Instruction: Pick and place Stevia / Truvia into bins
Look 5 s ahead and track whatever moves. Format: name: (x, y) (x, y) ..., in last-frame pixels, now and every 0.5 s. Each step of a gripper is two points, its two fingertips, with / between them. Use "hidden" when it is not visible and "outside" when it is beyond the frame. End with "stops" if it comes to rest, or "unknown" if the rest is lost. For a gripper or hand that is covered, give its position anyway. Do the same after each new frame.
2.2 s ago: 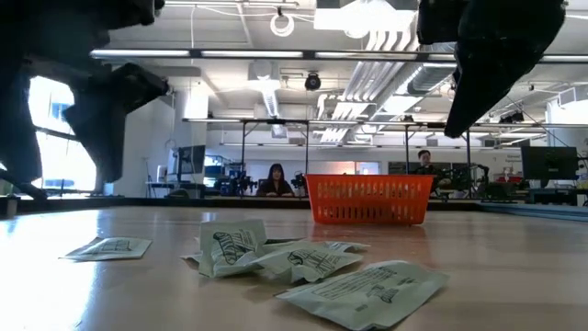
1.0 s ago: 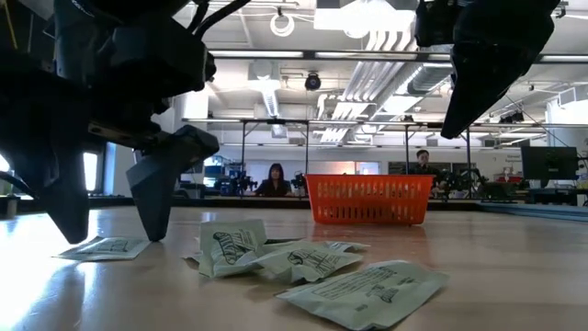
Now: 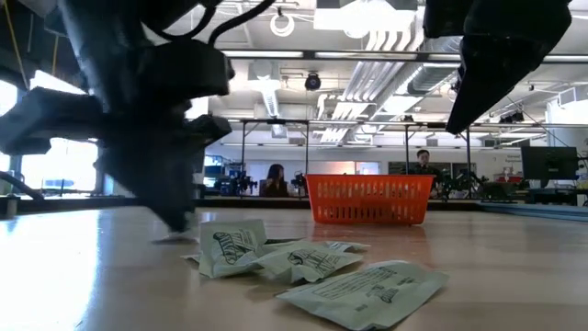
white sweetener packet: (178, 222) (306, 131) (360, 153) hidden hidden hidden hidden hidden hidden hidden hidden
white sweetener packet: (264, 244) (264, 244) (264, 244) (264, 244) (264, 244) (264, 244) (248, 238) (228, 231) (221, 227) (222, 225) (239, 206)
white sweetener packet: (222, 256) (222, 256) (222, 256) (222, 256) (222, 256) (222, 256) (217, 247) (210, 236) (208, 232) stops
robot's left gripper: (194, 222)/(185, 225) (316, 127)/(316, 127) (352, 162)/(355, 162) (286, 150)/(291, 148) (257, 183)/(270, 168) (241, 236)/(272, 228) (230, 234)/(239, 249) (247, 196)/(248, 197) (227, 183)/(228, 182) (214, 214)/(225, 215) (210, 228)/(217, 228)
robot's right gripper: (450, 133)/(451, 135) (451, 116)/(460, 120) (460, 116)/(469, 120) (467, 119)/(472, 121) (470, 124)/(466, 124) (495, 154)/(486, 152) (507, 165)/(500, 161) (501, 163)/(498, 161) (503, 165)/(499, 161) (500, 170)/(495, 163) (497, 176)/(494, 171)

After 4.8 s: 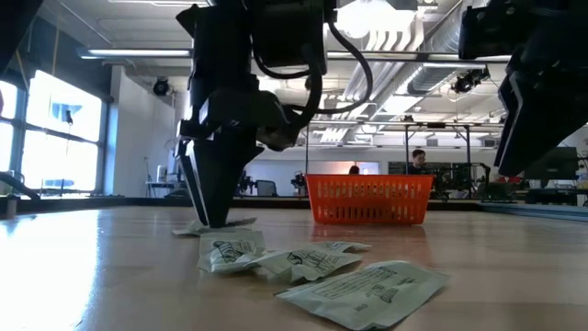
white sweetener packet: (223, 224) (264, 179) (312, 130) hidden hidden hidden hidden hidden hidden hidden hidden
white sweetener packet: (208, 232) (208, 232) (208, 232) (208, 232) (208, 232) (208, 232) (238, 225) (290, 192) (349, 134) hidden hidden
white sweetener packet: (231, 252) (231, 252) (231, 252) (231, 252) (231, 252) (231, 252) (231, 252) (231, 252) (231, 252) (231, 252) (217, 245)
orange plastic basket: (369, 199) (369, 199) (369, 199) (369, 199) (369, 199) (369, 199) (369, 199) (373, 199) (381, 199) stops
robot's left gripper: (208, 227)/(218, 230) (216, 213)/(218, 213) (307, 131)/(307, 130) (356, 156)/(361, 154) (236, 138)/(241, 131) (215, 205)/(224, 203) (221, 242)/(224, 250) (304, 161)/(305, 161) (362, 156)/(365, 155) (284, 138)/(293, 135) (211, 184)/(242, 177)
robot's right gripper: (502, 173)/(497, 168) (486, 177)/(487, 172) (477, 152)/(482, 151) (509, 136)/(508, 134) (507, 145)/(502, 141) (519, 188)/(502, 182) (521, 191)/(507, 187) (467, 144)/(477, 152) (462, 134)/(474, 142) (472, 145)/(475, 149) (442, 151)/(438, 154)

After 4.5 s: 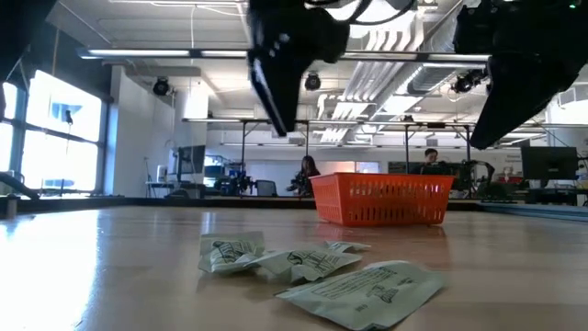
white sweetener packet: (231, 252) (217, 245) (202, 238) (205, 199) (262, 155) (342, 170) hidden hidden hidden hidden hidden
robot's left gripper: (284, 138)/(293, 135) (211, 184)/(242, 177) (208, 262)/(286, 254) (190, 258)/(201, 262) (324, 120)/(324, 119) (374, 153)/(376, 153) (369, 156)/(374, 154) (357, 159)/(360, 159) (361, 195)/(364, 195) (369, 122)/(372, 122) (317, 138)/(323, 137)
robot's right gripper: (472, 145)/(475, 149) (442, 151)/(438, 154) (461, 185)/(451, 185) (472, 182)/(464, 182) (465, 109)/(472, 117) (472, 117)/(479, 122) (466, 125)/(476, 127) (464, 128)/(474, 130) (474, 134)/(484, 135) (471, 136)/(482, 137) (522, 142)/(511, 144)

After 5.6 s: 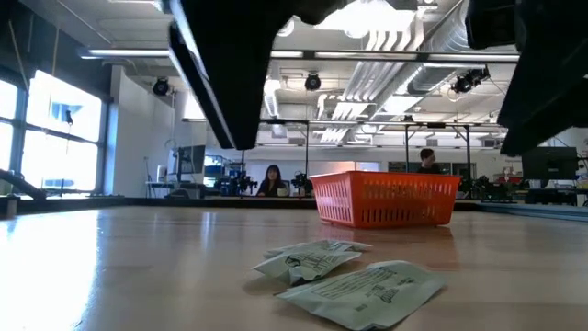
white sweetener packet: (318, 248) (318, 248) (318, 248) (311, 246) (298, 209) (295, 121) (334, 118) (385, 136) hidden hidden hidden
robot's left gripper: (234, 148)/(252, 150) (211, 126)/(238, 108) (284, 193)/(345, 186) (304, 245)/(366, 246) (294, 255)/(312, 261) (315, 160)/(315, 160) (391, 102)/(392, 102) (403, 140)/(405, 139) (374, 172)/(386, 172) (324, 150)/(345, 150) (271, 207)/(305, 213)
robot's right gripper: (508, 123)/(508, 154) outside outside outside outside (538, 108)/(537, 135) outside outside outside outside/(573, 175) outside

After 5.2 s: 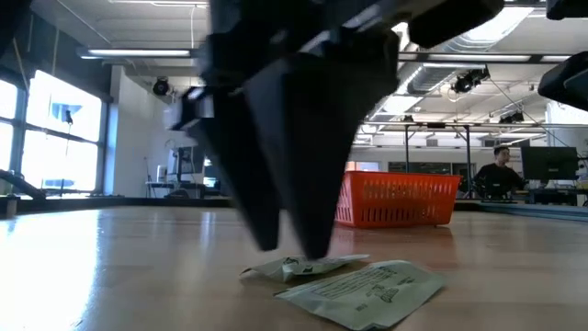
white sweetener packet: (303, 267) (299, 252) (284, 229) hidden hidden hidden hidden hidden hidden hidden hidden
white sweetener packet: (366, 293) (366, 293) (366, 293) (366, 293) (366, 293) (366, 293) (366, 293) (366, 293) (363, 288) (352, 257) (360, 217)
robot's left gripper: (272, 241)/(319, 247) (273, 247)/(314, 261) (285, 235)/(290, 239) (293, 142)/(293, 142) (367, 148)/(368, 148) (328, 149)/(339, 140) (319, 138)/(351, 121) (317, 218)/(382, 195) (312, 311)/outside (325, 266)/(330, 269) (297, 150)/(297, 150)
robot's right gripper: outside outside (509, 151)/(498, 158) (472, 115)/(476, 118) (519, 132)/(522, 132) (548, 132)/(537, 130) (585, 195)/(547, 189) (559, 194)/(520, 183) (511, 186)/(492, 178) (477, 170)/(479, 170) (443, 156)/(454, 154)

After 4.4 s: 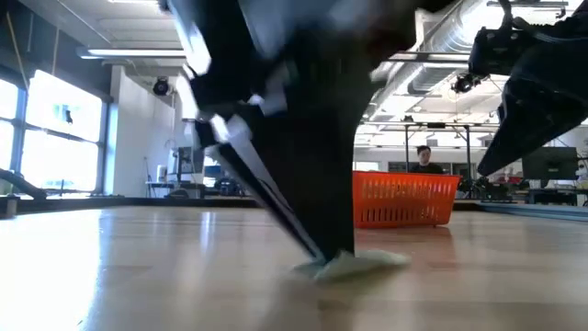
white sweetener packet: (350, 265) (358, 225) (366, 185) (373, 154) hidden hidden hidden hidden hidden hidden hidden
robot's left gripper: (318, 279)/(334, 288) (287, 195)/(287, 195) (352, 121)/(352, 121) (368, 166)/(369, 165) (339, 169)/(357, 159) (340, 37)/(340, 1) outside (223, 36)/(231, 10) (241, 4)/outside (193, 21)/outside (147, 38)/(133, 9)
robot's right gripper: (482, 173)/(482, 172) (446, 158)/(456, 157) (460, 147)/(467, 140) (493, 172)/(496, 164) (431, 159)/(439, 158) (387, 104)/(408, 128) (391, 16)/(396, 55) (461, 24)/(457, 54) (502, 8)/(484, 44) (505, 4)/(483, 42) (497, 7)/(478, 43)

